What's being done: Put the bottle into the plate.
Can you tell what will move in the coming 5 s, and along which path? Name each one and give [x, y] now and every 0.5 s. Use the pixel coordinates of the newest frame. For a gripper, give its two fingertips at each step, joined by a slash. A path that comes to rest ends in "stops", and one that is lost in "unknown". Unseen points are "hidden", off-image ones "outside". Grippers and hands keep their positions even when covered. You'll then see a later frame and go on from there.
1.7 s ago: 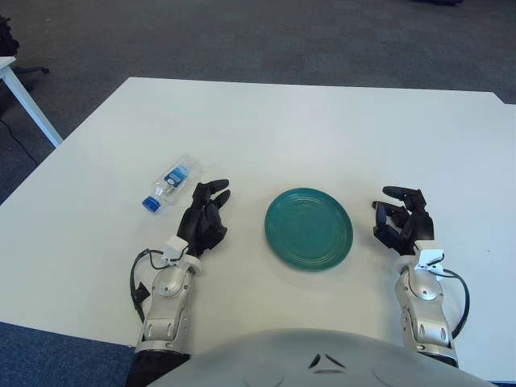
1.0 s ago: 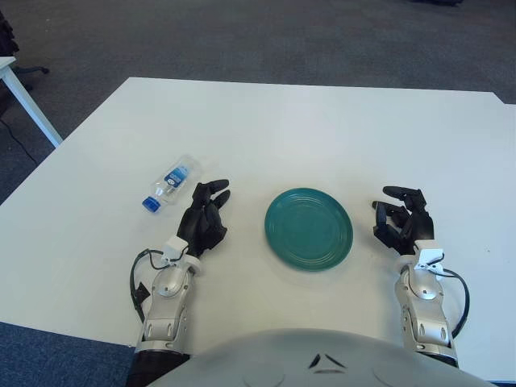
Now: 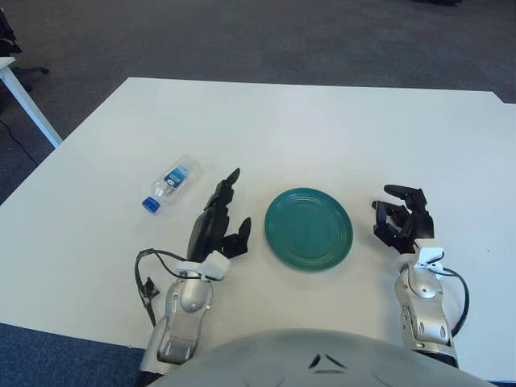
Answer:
left gripper: [248, 218]/[239, 168] [263, 218]/[246, 155] [277, 218]/[253, 141] [277, 198]/[246, 122] [265, 181]/[230, 117] [246, 169]/[213, 119] [242, 176]/[214, 133] [233, 181]/[207, 144] [229, 179]/[204, 143] [226, 177]/[199, 143] [219, 173]/[190, 145]
right gripper: [380, 204]/[385, 188] [379, 203]/[384, 187] [379, 202]/[384, 186] [380, 200]/[384, 185] [381, 200]/[385, 185] [383, 200]/[386, 185] [389, 201]/[390, 184] [397, 202]/[395, 184] [406, 201]/[402, 188] [411, 199]/[407, 193] [417, 198]/[413, 194]

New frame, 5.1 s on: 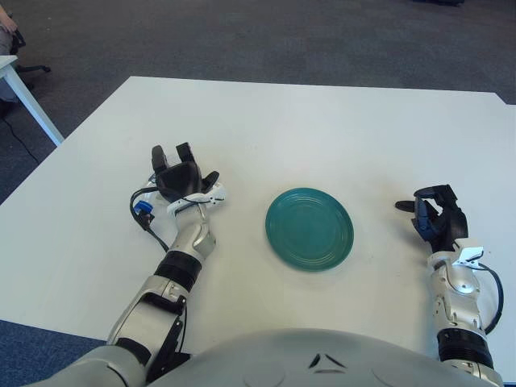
clear plastic bottle with blue cap: [164, 184] [157, 185] [154, 184] [163, 180] [175, 178] [188, 178] [213, 183] stops
left gripper: [218, 173]/[188, 146] [208, 171]/[179, 147] [202, 169]/[174, 148] [210, 166]/[186, 147] [222, 168]/[201, 147] [235, 174]/[218, 152] [258, 185]/[246, 158] [256, 185]/[246, 156] [259, 186]/[251, 157] stops
right gripper: [418, 198]/[414, 194] [432, 198]/[429, 195] [447, 198]/[444, 197] [464, 201]/[461, 200] [467, 200]/[463, 198] [461, 198]/[458, 196] [445, 196]/[441, 195] [443, 195]/[440, 193] stops

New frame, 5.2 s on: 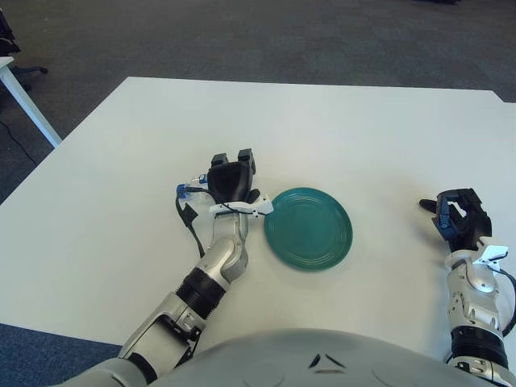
left gripper: [258, 190]/[250, 160] [258, 192]/[249, 162] [263, 187]/[248, 157] [268, 182]/[248, 151] [268, 182]/[248, 147] [264, 186]/[246, 144] [260, 186]/[243, 140] [254, 185]/[239, 136] [249, 186]/[233, 138] [245, 187]/[228, 140] [243, 189]/[227, 141]

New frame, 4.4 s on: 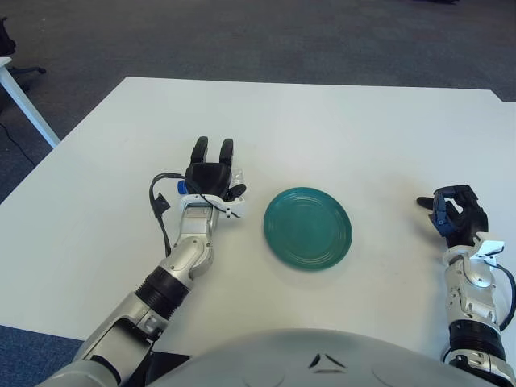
clear plastic bottle with blue cap: [211, 181] [211, 181] [211, 181] [212, 178] [214, 172] [219, 170] [221, 172] [225, 176] [226, 168] [234, 162] [257, 163]
left gripper: [245, 187]/[228, 139] [244, 188]/[227, 141] [242, 190]/[226, 142] [241, 189]/[224, 146] [242, 183]/[226, 150] [244, 179]/[230, 149] [246, 183]/[233, 152] [249, 190]/[238, 157] [251, 185]/[241, 148] [258, 182]/[251, 142] [278, 185]/[275, 143]
right gripper: [439, 194]/[435, 193] [441, 195]/[437, 193] [443, 195]/[439, 193] [444, 195]/[441, 194] [445, 196]/[442, 195] [448, 197]/[444, 195] [450, 197]/[446, 196] [453, 197]/[448, 195] [449, 196]/[444, 195] [445, 196]/[441, 194] [442, 195]/[438, 193]

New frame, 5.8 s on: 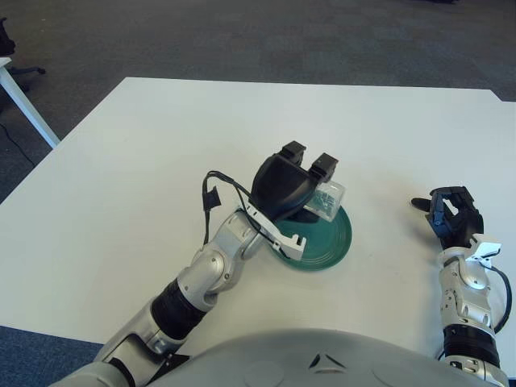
clear plastic bottle with blue cap: [309, 189] [318, 209] [317, 219] [315, 221] [314, 220] [313, 218] [316, 215] [317, 213] [314, 215] [311, 218] [310, 222]
left gripper: [318, 219]/[326, 169] [325, 240]/[338, 191] [325, 250]/[341, 204] [323, 252]/[339, 207] [323, 248]/[337, 205] [323, 243]/[336, 204] [327, 240]/[338, 201] [330, 239]/[341, 197] [328, 243]/[342, 189] [322, 241]/[336, 176] [316, 223]/[319, 164]
right gripper: [435, 194]/[431, 193] [433, 194]/[428, 192] [431, 194]/[426, 193] [430, 196]/[425, 194] [430, 198]/[425, 196] [430, 200]/[425, 198] [429, 202]/[424, 200] [428, 203]/[423, 200] [427, 201]/[423, 199] [426, 198]/[422, 196] [424, 197]/[420, 194]

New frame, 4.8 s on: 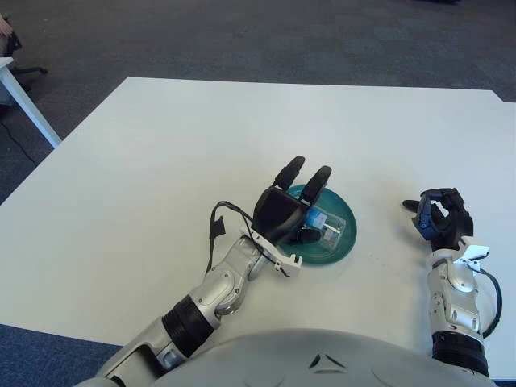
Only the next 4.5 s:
left gripper: [320, 235]/[328, 168] [309, 204]/[305, 159] [294, 183]/[285, 156] [276, 182]/[269, 164] [268, 191]/[261, 177] [260, 197]/[255, 185] [256, 193]/[254, 180] [253, 193]/[253, 180] [252, 199]/[254, 187] [251, 206]/[255, 193]
right gripper: [425, 197]/[421, 194] [424, 196]/[420, 194] [422, 196]/[418, 193] [418, 195]/[414, 192] [413, 194]/[409, 191] [409, 193]/[405, 189] [405, 193]/[400, 189] [400, 194]/[394, 189] [393, 196]/[386, 189] [385, 198]/[378, 189]

